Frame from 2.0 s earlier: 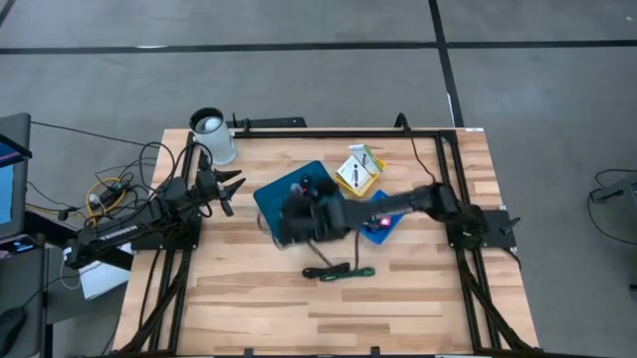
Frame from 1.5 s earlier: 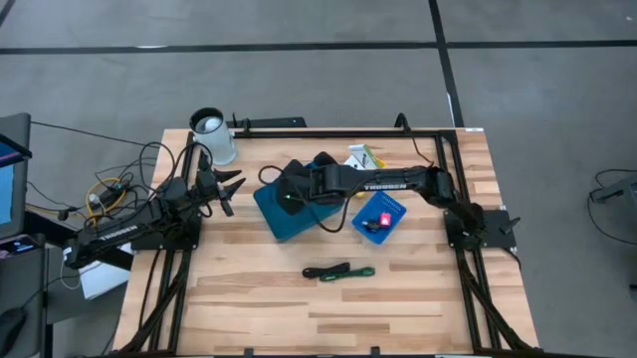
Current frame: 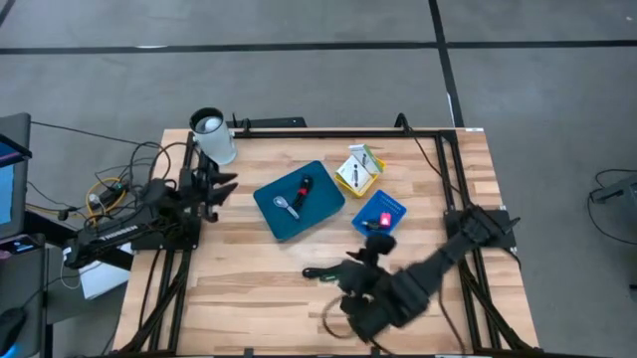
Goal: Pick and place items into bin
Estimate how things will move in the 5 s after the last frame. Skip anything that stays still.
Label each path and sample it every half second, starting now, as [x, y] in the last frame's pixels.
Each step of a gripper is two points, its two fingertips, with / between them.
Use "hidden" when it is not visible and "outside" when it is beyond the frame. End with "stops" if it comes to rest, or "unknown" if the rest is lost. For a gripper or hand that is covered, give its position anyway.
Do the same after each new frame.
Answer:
black utility knife: [326, 270] [326, 270] [326, 270] [326, 270] [326, 270] [326, 270] [326, 270] [327, 270] [328, 272] [334, 268] [314, 231]
robot's left gripper: [236, 175]/[237, 183] [247, 202]/[245, 211] [279, 231]/[277, 240] [309, 256]/[306, 264] [320, 264]/[318, 272] [314, 269]/[312, 276] [315, 267]/[313, 274] [316, 269]/[314, 277] [315, 273]/[315, 273] [320, 268]/[320, 268] [320, 238]/[320, 238]
robot's right gripper: [345, 262]/[349, 253] [352, 230]/[359, 221] [382, 203]/[389, 197] [377, 223]/[383, 216] [377, 237]/[383, 229] stops

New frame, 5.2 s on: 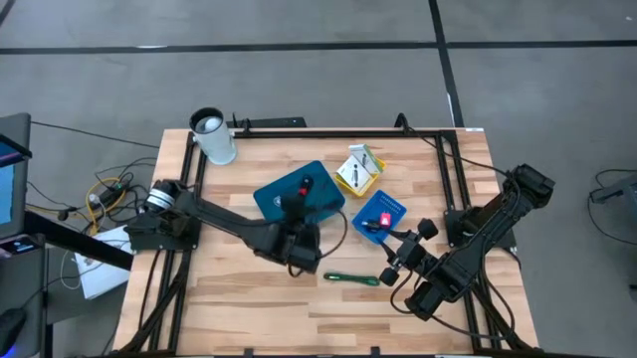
black utility knife: [298, 211] [282, 206] stops
green utility knife: [351, 278] [351, 278] [351, 278] [351, 278] [351, 278] [352, 274] [354, 269] [354, 268] [353, 269] [344, 246] [334, 217]
robot's left gripper: [304, 214]/[304, 214] [289, 198]/[289, 200] [325, 230]/[324, 236] [333, 262]/[331, 269] [337, 270]/[334, 281] [338, 276]/[335, 287] [339, 267]/[337, 277] [338, 255]/[337, 261] [335, 264]/[335, 264] [336, 255]/[336, 255] [320, 223]/[320, 223]

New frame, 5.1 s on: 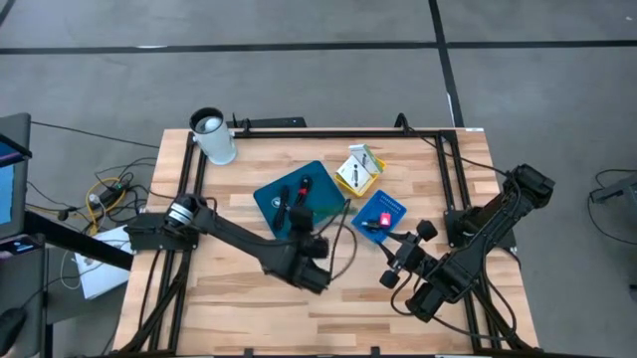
green utility knife: [331, 211] [306, 199] [298, 199] stops
robot's left gripper: [311, 215]/[311, 215] [290, 201]/[290, 201] [286, 192]/[286, 196] [290, 190]/[293, 199] [288, 208]/[289, 221] [261, 208]/[261, 219] [257, 222]/[256, 233] [252, 219]/[252, 229] [237, 222]/[234, 233] [245, 228]/[242, 239] [246, 227]/[243, 237]
robot's right gripper: [376, 240]/[382, 232] [376, 240]/[381, 232] [376, 240]/[381, 232] [376, 240]/[381, 232] [375, 240]/[380, 232] [394, 226]/[397, 217] [454, 269]/[445, 261] [465, 246]/[457, 238] [449, 258]/[441, 250] [425, 267]/[418, 259] [423, 269]/[417, 261]

